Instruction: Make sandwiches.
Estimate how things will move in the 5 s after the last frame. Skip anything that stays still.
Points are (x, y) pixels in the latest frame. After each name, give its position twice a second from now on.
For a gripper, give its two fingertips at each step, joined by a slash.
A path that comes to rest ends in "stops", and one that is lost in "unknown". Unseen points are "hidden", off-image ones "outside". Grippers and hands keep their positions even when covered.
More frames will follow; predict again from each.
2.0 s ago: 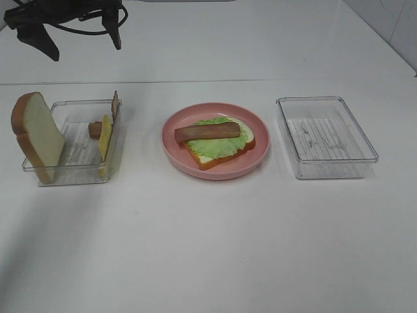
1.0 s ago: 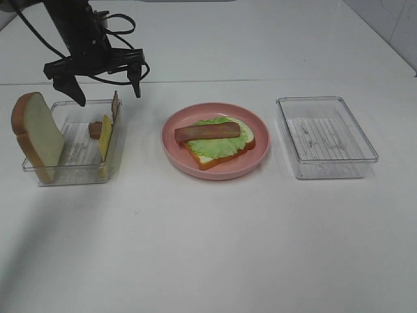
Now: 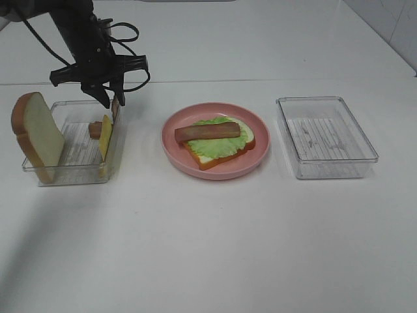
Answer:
bacon strip: (108, 120) (107, 120) (121, 66) (184, 43) (225, 55) (239, 92) (249, 125) (233, 128) (221, 130) stops
black robot gripper: (108, 108)/(123, 106) (112, 106)/(117, 105) (117, 50)/(121, 49) (174, 22)/(179, 21) (213, 33)/(217, 31) (227, 74)/(232, 72) (237, 109)/(241, 107) (213, 113)/(217, 111) (188, 114)/(217, 112) (175, 95)/(228, 91) (134, 92)/(193, 90)

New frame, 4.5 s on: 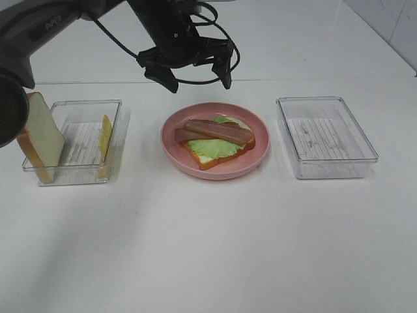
yellow cheese slice: (105, 143) (105, 143) (105, 143) (105, 143) (105, 143) (105, 143) (105, 143) (105, 143) (105, 143) (104, 143) (98, 123)
black robot gripper: (175, 93)/(228, 89) (131, 92)/(191, 90) (88, 91)/(153, 91) (60, 98)/(129, 98) (64, 117)/(131, 117) (73, 132)/(137, 132) (80, 145)/(141, 144) (89, 147)/(137, 145) (101, 146)/(116, 147) (102, 145)/(110, 147) (93, 121)/(100, 123)

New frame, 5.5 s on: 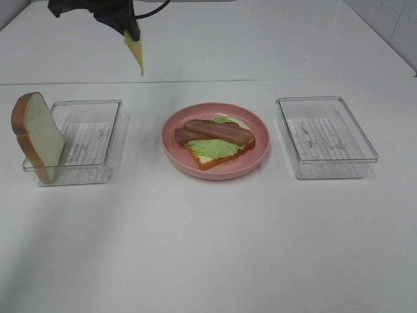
yellow cheese slice: (135, 45) (209, 68) (235, 111) (231, 133) (220, 134) (213, 135) stops
black robot gripper: (132, 40)/(137, 40) (207, 66)/(212, 66) (235, 107)/(239, 107) (223, 133)/(228, 133) (205, 133)/(215, 133) (189, 136)/(222, 131) (165, 99)/(221, 95) (120, 53)/(178, 54) (53, 41)/(105, 40) (0, 41)/(44, 37) (0, 83)/(35, 77)

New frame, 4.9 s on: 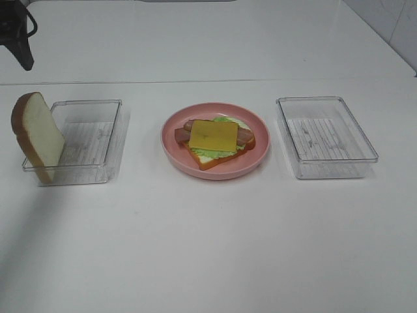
white bread slice: (38, 136) (38, 136) (38, 136) (38, 134) (39, 117) (99, 67) (168, 54) (226, 96) (228, 122) (221, 126) (217, 128)
black robot gripper: (0, 76)/(29, 70) (0, 104)/(51, 97) (4, 133)/(66, 125) (17, 131)/(51, 130) (16, 106)/(44, 110) (75, 58)/(101, 58) (145, 50)/(168, 46) (207, 94)/(226, 89) (205, 120)/(235, 109) (184, 119)/(235, 102) (156, 95)/(212, 86)

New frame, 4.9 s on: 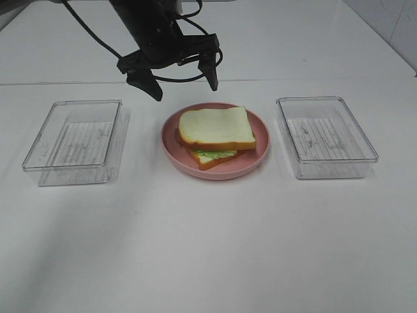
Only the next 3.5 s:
black robot gripper: (160, 100)/(215, 91) (128, 59)/(188, 57) (0, 51)/(66, 62) outside outside outside outside outside

